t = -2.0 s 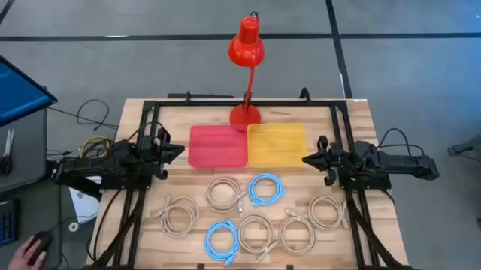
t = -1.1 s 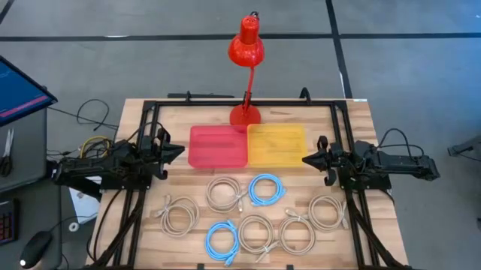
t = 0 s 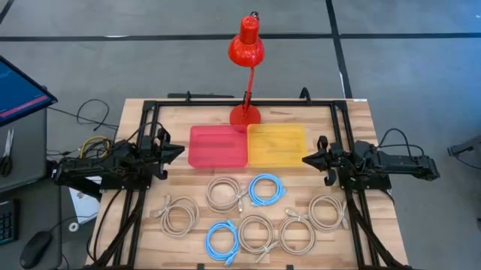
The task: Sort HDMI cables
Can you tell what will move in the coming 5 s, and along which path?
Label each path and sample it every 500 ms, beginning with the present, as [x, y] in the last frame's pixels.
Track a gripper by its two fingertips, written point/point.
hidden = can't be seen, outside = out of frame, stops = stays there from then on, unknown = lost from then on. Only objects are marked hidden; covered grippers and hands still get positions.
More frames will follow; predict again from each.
robot's left gripper: [185, 148]/[185, 149] [185, 147]/[185, 149] [185, 147]/[185, 149] [184, 145]/[184, 145] [196, 138]/[196, 138] [205, 140]/[205, 140] [201, 150]/[201, 150] [200, 157]/[199, 157] stops
robot's right gripper: [302, 160]/[302, 159] [302, 160]/[302, 159] [302, 160]/[302, 159] [304, 155]/[304, 155] [307, 143]/[307, 143] [290, 163]/[290, 163] [289, 165]/[289, 165] [282, 179]/[282, 179] [279, 187]/[281, 185] [276, 187]/[283, 181] [276, 188]/[281, 184]

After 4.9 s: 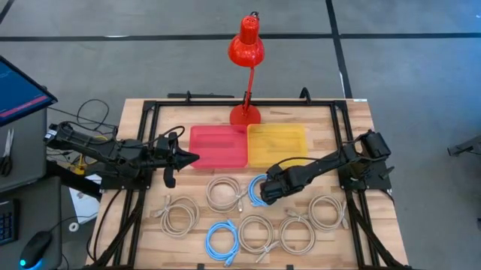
blue coiled cable: [266, 190] [268, 196] [266, 180] [271, 148] [274, 134] [271, 138] [269, 145] stops
robot's right gripper: [276, 188]/[281, 184] [279, 186]/[280, 186] [276, 171]/[276, 171] [286, 135]/[286, 135] [288, 120]/[288, 120] [281, 127]/[281, 127] [276, 136]/[276, 136] [276, 138]/[278, 136] [272, 137]/[275, 133] [267, 130]/[269, 126] [271, 149]/[273, 144]

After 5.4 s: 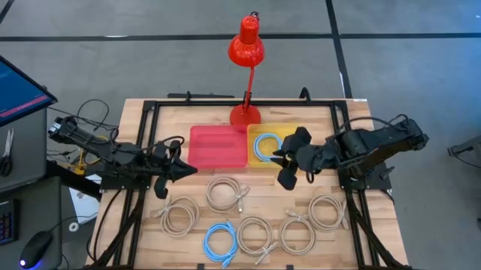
robot's left gripper: [197, 172]/[197, 172] [198, 191]/[198, 191] [197, 195]/[197, 195] [204, 213]/[204, 213] [209, 210]/[209, 212] [212, 195]/[212, 203] [209, 195]/[208, 204] [210, 195]/[209, 204] [209, 196]/[208, 205] [214, 197]/[213, 204] [214, 203]/[214, 203]
robot's right gripper: [271, 159]/[273, 154] [268, 164]/[270, 160] [268, 163]/[271, 159] [274, 163]/[276, 159] [274, 165]/[276, 160] [274, 168]/[276, 163] [274, 167]/[276, 163] stops

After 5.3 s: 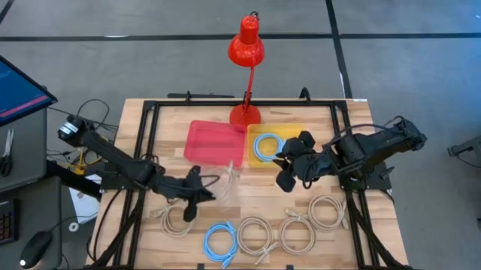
beige coiled cable: [223, 184] [221, 165] [219, 145] [219, 141] [219, 147] stops
robot's left gripper: [216, 196]/[216, 197] [216, 156]/[217, 157] [219, 144]/[219, 144] [221, 154]/[222, 155] [222, 153]/[224, 156] [219, 159]/[219, 160] [210, 172]/[210, 172] stops
robot's right gripper: [273, 160]/[276, 156] [273, 158]/[275, 154] [272, 158]/[275, 154] [272, 158]/[275, 154] [272, 158]/[275, 154] [273, 162]/[275, 158] [290, 176]/[292, 173] [307, 191]/[308, 190] [311, 193]/[313, 193] [311, 205]/[320, 202] [310, 212]/[319, 210]

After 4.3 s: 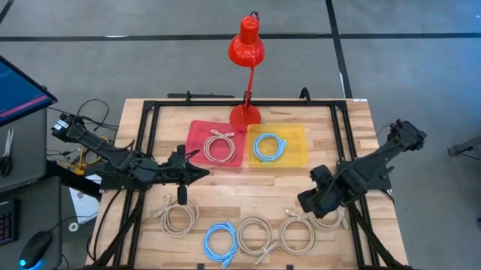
beige coiled cable: [327, 213] [327, 213] [327, 213] [326, 213] [323, 210] [316, 203] [292, 181] [262, 156] [246, 153] [233, 155] [233, 156]
robot's left gripper: [210, 172]/[210, 173] [209, 173]/[209, 173] [209, 173]/[209, 173] [209, 173]/[210, 173] [209, 173]/[210, 173] [210, 172]/[210, 173] [210, 172]/[210, 172] [211, 165]/[212, 168] [216, 161]/[215, 163] [221, 165]/[221, 166] [229, 156]/[229, 156]
robot's right gripper: [314, 199]/[321, 196] [305, 212]/[314, 209] [311, 212]/[319, 210] [308, 215]/[315, 213] [311, 216]/[312, 215] [309, 213]/[309, 213] [280, 187]/[281, 187] [257, 169]/[257, 169] [241, 172]/[241, 171] [231, 175]/[231, 175] [230, 178]/[230, 177]

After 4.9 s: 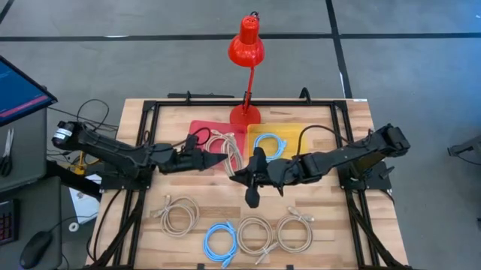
beige coiled cable: [233, 156] [233, 156] [233, 158] [230, 158] [218, 147] [206, 139] [200, 136] [205, 139] [209, 143] stops
robot's left gripper: [228, 157]/[228, 157] [229, 155]/[229, 156] [229, 159]/[229, 159] [228, 160]/[228, 161] [216, 149]/[216, 150] [206, 142]/[206, 143] [202, 139]/[203, 140] [211, 146]/[212, 147] [213, 148]/[215, 150] [218, 142]/[222, 147] [208, 159]/[208, 159]
robot's right gripper: [230, 178]/[231, 177] [230, 178]/[231, 177] [230, 182]/[231, 179] [240, 195]/[240, 184] [257, 182]/[258, 174] [273, 178]/[274, 176] [276, 170]/[276, 170] [276, 168]/[276, 168] [276, 168]/[276, 168] [276, 167]/[276, 167] [276, 171]/[276, 171]

